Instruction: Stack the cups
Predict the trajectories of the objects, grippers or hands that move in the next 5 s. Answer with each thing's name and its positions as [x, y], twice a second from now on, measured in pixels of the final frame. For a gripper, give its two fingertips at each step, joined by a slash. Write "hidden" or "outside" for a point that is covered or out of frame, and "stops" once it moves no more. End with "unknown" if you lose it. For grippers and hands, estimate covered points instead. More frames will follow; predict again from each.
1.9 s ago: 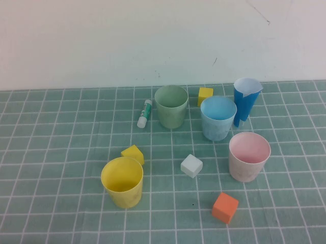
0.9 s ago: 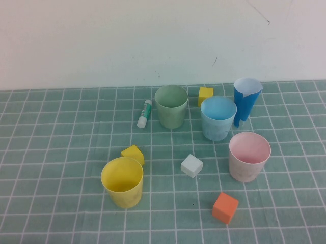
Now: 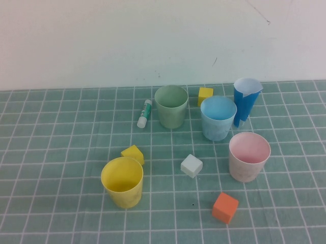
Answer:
yellow cup: [123, 182] [123, 182] [123, 182] [123, 182] [123, 183] [134, 161] [151, 124] [169, 87] [170, 96] [171, 99] [171, 99]
robot's left gripper: outside outside outside [85, 161]/[85, 161] [97, 166]/[122, 175] [132, 131]/[133, 132] [155, 57]/[156, 57] [162, 79]/[165, 81] [160, 45]/[163, 47] outside [52, 48]/[52, 48]

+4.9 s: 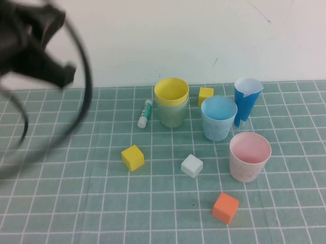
pink cup: [249, 157] [249, 157] [249, 157] [248, 157] [239, 139] [228, 116] [219, 100] [218, 112] [214, 107] [197, 80] [179, 53]
light blue cup: [218, 118] [218, 118] [218, 118] [218, 118] [218, 118] [217, 117] [217, 117] [217, 119] [213, 114] [195, 88] [176, 63]
robot's left gripper: [62, 22]/[62, 22] [35, 159]/[35, 159] [32, 190]/[32, 190] [32, 188]/[32, 188] [32, 187]/[32, 188] [32, 187]/[32, 187] [32, 186]/[32, 186] [32, 186]/[32, 186] [32, 186]/[32, 186] [33, 189]/[33, 190] [34, 189]/[34, 189]
robot's right gripper: outside [315, 98]/[315, 98] [264, 135]/[267, 129] [250, 153]/[258, 141] [232, 98]/[233, 97] [222, 73]/[223, 72] [222, 80]/[226, 74] [218, 95]/[224, 86] [210, 122]/[217, 108] [209, 122]/[210, 120] [177, 58]/[178, 56]

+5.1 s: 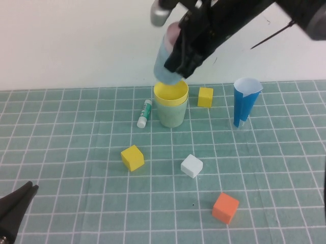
pink cup: [175, 48] [173, 70] [171, 84] [171, 88] stops
light blue cup: [173, 57] [172, 78] [171, 91] [171, 95] stops
robot's left gripper: [34, 188]/[34, 188] [33, 187]/[34, 187] [33, 187]/[34, 187] [32, 184]/[32, 184] [17, 179]/[17, 179] [19, 183]/[19, 183] [28, 200]/[28, 200] [30, 203]/[30, 203] [4, 216]/[4, 216] outside outside
robot's right gripper: [169, 67]/[170, 65] [166, 93]/[166, 91] [162, 94]/[166, 85] [188, 26]/[192, 15] outside outside outside outside stops

